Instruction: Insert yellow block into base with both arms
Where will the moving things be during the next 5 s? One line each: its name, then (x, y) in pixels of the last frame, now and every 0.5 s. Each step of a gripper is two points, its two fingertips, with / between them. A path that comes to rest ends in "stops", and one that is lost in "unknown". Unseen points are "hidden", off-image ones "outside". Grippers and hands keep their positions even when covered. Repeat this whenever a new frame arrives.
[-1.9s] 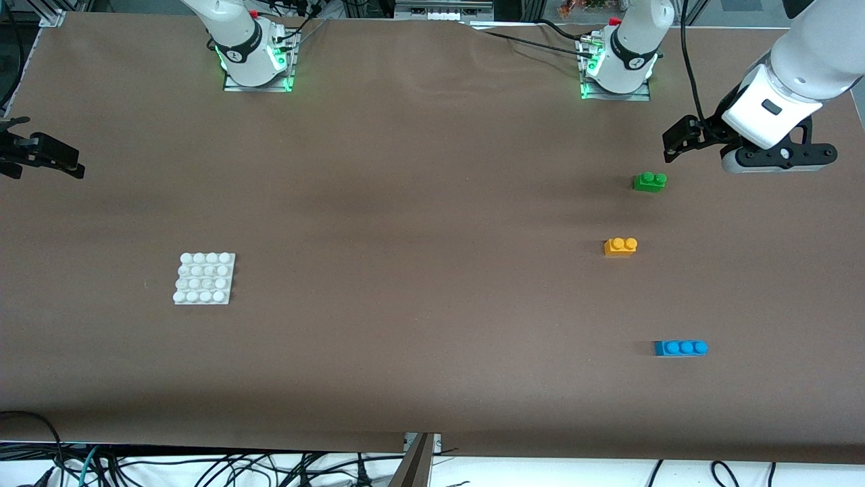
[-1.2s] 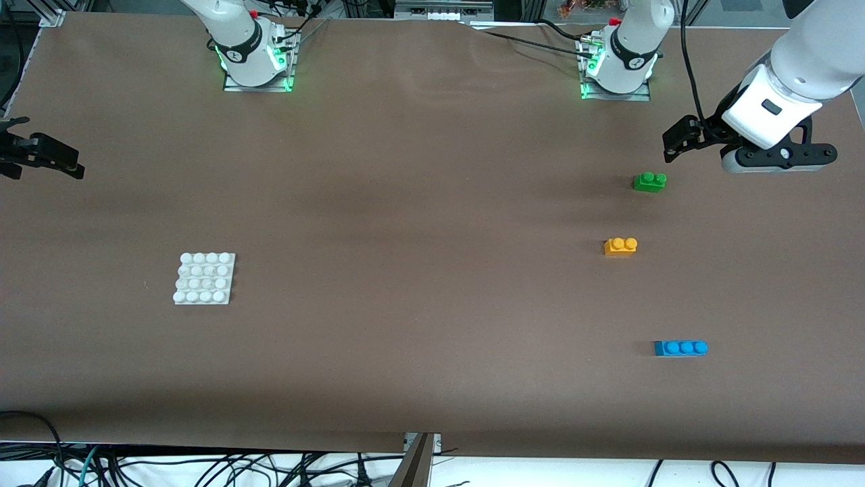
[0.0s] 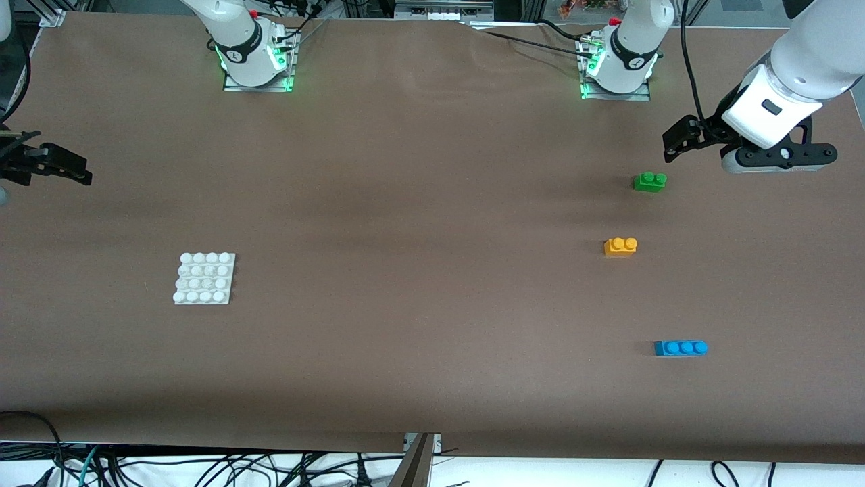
white studded base plate: (204, 277) (204, 277) (204, 277) (204, 277) (204, 277) (204, 277) (204, 277) (215, 282) (240, 284) (278, 285) (324, 282)
robot's right gripper: (31, 180)/(87, 180) (55, 200)/(107, 199) (91, 239)/(138, 238) (132, 272)/(173, 271) (160, 275)/(198, 275) (174, 272)/(209, 272) (177, 275)/(212, 276) (186, 277)/(221, 280) (212, 280)/(247, 282) (248, 281)/(283, 283) (293, 279)/(328, 282)

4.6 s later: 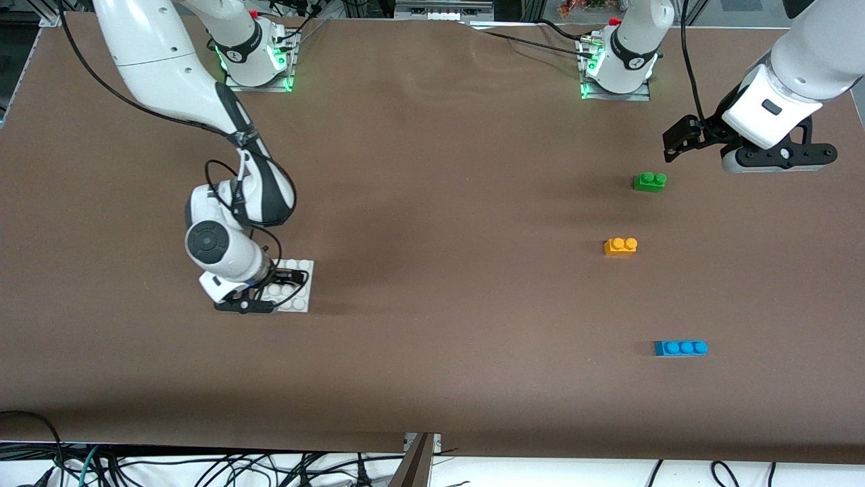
white studded base plate: (285, 285) (333, 282) (384, 272) (413, 260) (423, 257) stops
robot's left gripper: (668, 157)/(719, 155) (668, 157)/(719, 155) (668, 156)/(719, 155) (668, 156)/(719, 155) (668, 156)/(719, 155) (668, 157)/(719, 155) (650, 195)/(696, 193) (625, 240)/(666, 242) (607, 247)/(645, 251) (609, 248)/(644, 252) (606, 248)/(636, 250)
robot's right gripper: (256, 281)/(291, 284) (304, 278)/(339, 281) (357, 268)/(391, 271) (392, 254)/(427, 256) (399, 254)/(434, 255) (402, 260)/(440, 259) (317, 288)/(362, 284) (196, 287)/(248, 284) (116, 249)/(169, 252) (43, 211)/(96, 218) (5, 200)/(65, 194)

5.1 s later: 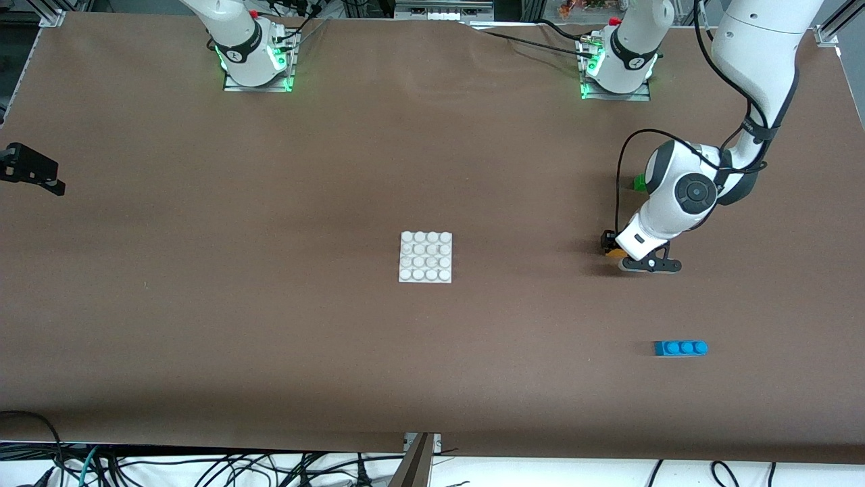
yellow block: (620, 246) (584, 243) (561, 241) hidden (439, 244) (431, 245) stops
robot's left gripper: (608, 249)/(633, 250) (594, 245)/(620, 246) (516, 237)/(545, 237) (451, 239)/(479, 238) (417, 247)/(443, 247) (413, 245)/(439, 245) (415, 246)/(440, 246) (412, 246)/(437, 247) (410, 247)/(439, 248) (414, 246)/(452, 246) (485, 238)/(529, 231)

